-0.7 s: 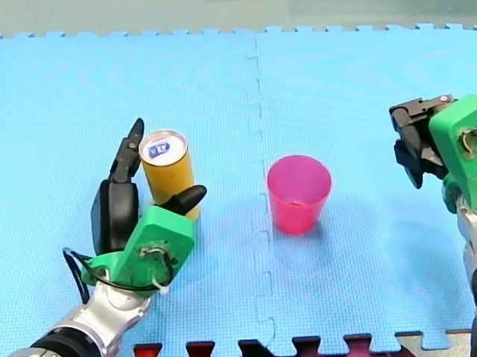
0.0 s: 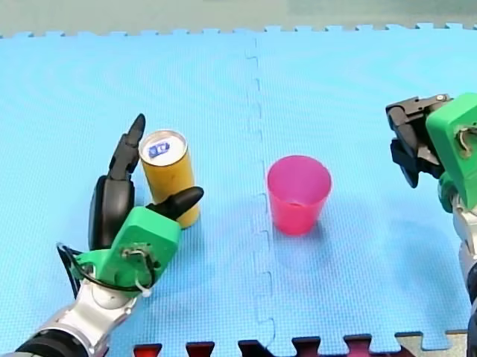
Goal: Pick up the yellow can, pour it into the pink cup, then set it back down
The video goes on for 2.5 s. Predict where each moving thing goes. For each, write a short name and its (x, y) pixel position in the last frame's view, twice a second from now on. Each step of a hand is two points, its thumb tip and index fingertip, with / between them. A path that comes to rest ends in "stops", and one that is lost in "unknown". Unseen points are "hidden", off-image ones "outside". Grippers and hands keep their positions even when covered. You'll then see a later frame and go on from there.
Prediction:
left hand: (201, 191)/(142, 115) (189, 200)/(146, 121) (177, 206)/(140, 123) (174, 212)/(138, 127) (172, 213)/(137, 128) (170, 214)/(137, 129)
right hand: (420, 151)/(414, 157) (419, 150)/(414, 156) (415, 151)/(410, 156) (412, 152)/(407, 158) (405, 154)/(399, 160) (395, 155)/(390, 161)

